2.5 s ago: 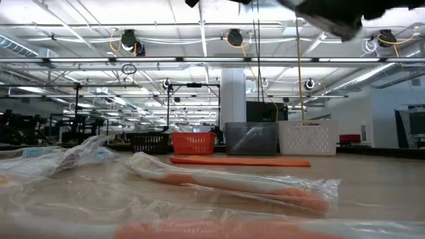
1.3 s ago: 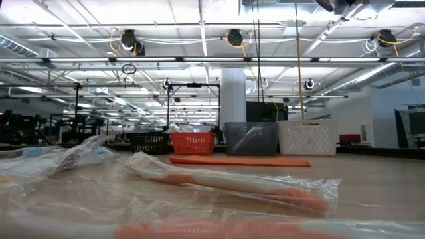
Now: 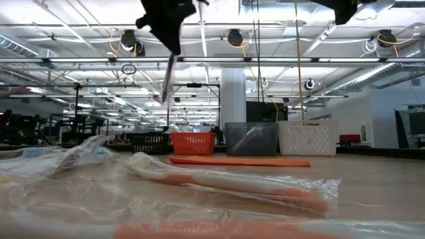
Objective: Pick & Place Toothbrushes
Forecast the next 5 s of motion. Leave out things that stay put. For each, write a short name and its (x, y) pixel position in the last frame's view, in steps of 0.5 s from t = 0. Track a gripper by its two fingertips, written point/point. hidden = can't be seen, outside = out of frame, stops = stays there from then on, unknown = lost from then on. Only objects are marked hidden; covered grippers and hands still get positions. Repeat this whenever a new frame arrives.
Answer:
wrapped purple toothbrush: (169, 72) (156, 92) (146, 110) (144, 119) (145, 123) (159, 128) (166, 131) stops
robot's left gripper: (179, 54)/(179, 54) (166, 75)/(166, 75) (157, 95)/(157, 95) (155, 107)/(156, 107) (155, 109)/(156, 109) (151, 108)/(161, 108) (137, 108)/(145, 107) (100, 113)/(94, 116) (85, 138)/(76, 144) (79, 153)/(68, 158) (76, 157)/(76, 158)

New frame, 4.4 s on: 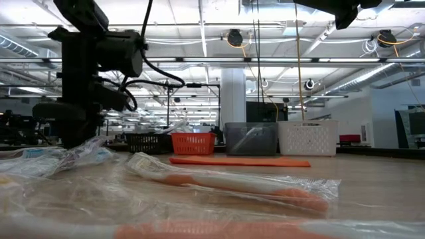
wrapped blue toothbrush: (72, 155) (73, 155) (86, 139) (153, 62) (178, 28) (211, 25) (224, 27) (226, 28) (226, 29) (226, 30) (226, 33)
robot's left gripper: (81, 150)/(70, 156) (76, 157)/(76, 158) (95, 139)/(95, 139) (159, 61)/(159, 61) (186, 15)/(186, 15) (216, 11)/(216, 10) (229, 10)/(229, 10) (229, 12)/(229, 11) (229, 13)/(229, 13) (229, 16)/(229, 16) (229, 20)/(229, 18)
robot's right gripper: outside outside outside/(293, 0) outside/(292, 2) outside/(280, 1) outside (239, 6)/(239, 15) outside/(233, 8) outside outside outside/(216, 0)

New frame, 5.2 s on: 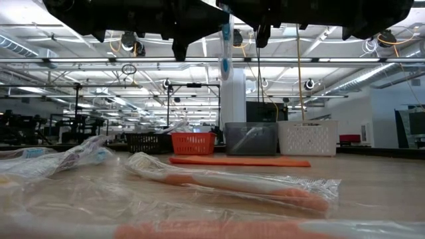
wrapped blue toothbrush: (226, 35) (233, 33) (238, 44) (241, 65) (245, 91) (242, 101) (245, 123) (250, 138) stops
robot's left gripper: (228, 24)/(229, 18) (228, 32)/(229, 14) (227, 35)/(229, 14) (226, 40)/(228, 20) (226, 41)/(228, 20) (226, 44)/(228, 25) (226, 43)/(228, 24) (225, 46)/(227, 27) (224, 49)/(227, 30) (219, 65)/(223, 47) (219, 53)/(219, 31)
robot's right gripper: outside/(216, 1) (220, 0)/(220, 2) (228, 20)/(228, 21) (236, 47)/(237, 47) (243, 75)/(244, 76) (240, 91)/(241, 92) (238, 94)/(241, 97) (237, 96)/(244, 102) (237, 95)/(246, 103) (221, 85)/(226, 96) (216, 81)/(214, 97)

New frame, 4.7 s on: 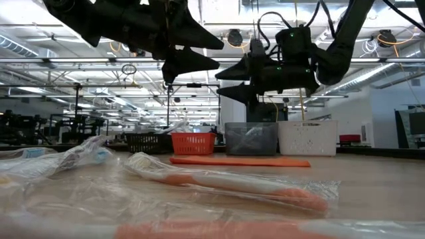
wrapped orange toothbrush: (231, 183) (231, 183) (231, 183) (231, 183) (231, 183) (231, 183) (222, 184) (163, 173) (187, 139) (211, 105) (236, 70)
robot's left gripper: (219, 65)/(222, 46) (217, 41)/(216, 16) stops
robot's right gripper: (216, 78)/(217, 91) (219, 83)/(216, 102) (249, 99)/(243, 116) (281, 88)/(268, 108) (263, 145)/(248, 158) (256, 172)/(246, 173) (246, 202)/(239, 197) (244, 209)/(242, 207) (259, 183)/(258, 183) (274, 120)/(274, 120) (276, 76)/(276, 76)

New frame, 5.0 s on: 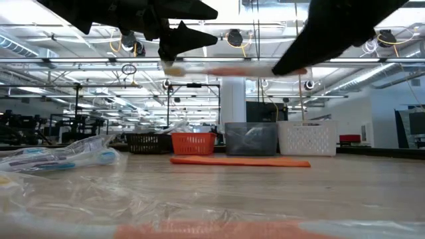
wrapped orange toothbrush: (236, 70) (229, 58) (223, 50) (221, 51) (218, 51) (215, 53) hidden hidden hidden hidden hidden
robot's left gripper: (217, 40)/(216, 16) (217, 38)/(215, 13) (198, 70)/(194, 47) (197, 64)/(197, 63) (201, 67)/(201, 67) (198, 45)/(198, 45) outside outside outside outside (265, 7)/(265, 7)
robot's right gripper: (276, 76)/(276, 76) (271, 51)/(272, 52) (257, 54)/(257, 54) (255, 57)/(255, 58) (258, 55)/(259, 58) (285, 56)/(284, 59) (259, 33)/(261, 37) outside outside outside outside

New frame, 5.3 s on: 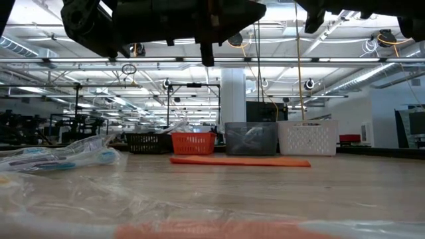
wrapped orange toothbrush: hidden (258, 8) (274, 22) (285, 51) (292, 77) (300, 99) (300, 113) (299, 123) (300, 125) (302, 124) (303, 130)
robot's left gripper: (264, 10)/(264, 8) (261, 19)/outside (233, 39)/(240, 12) (230, 43)/(236, 14) (230, 42)/(235, 12) (229, 43)/(236, 15) (229, 44)/(236, 17) (229, 45)/(236, 18) stops
robot's right gripper: outside outside (282, 3)/(282, 5) (290, 35)/(290, 36) (298, 63)/(299, 64) (305, 82)/(306, 82) (300, 100)/(301, 101) (295, 112)/(296, 113) (295, 111)/(299, 114) (293, 107)/(303, 113) (286, 85)/(295, 90)

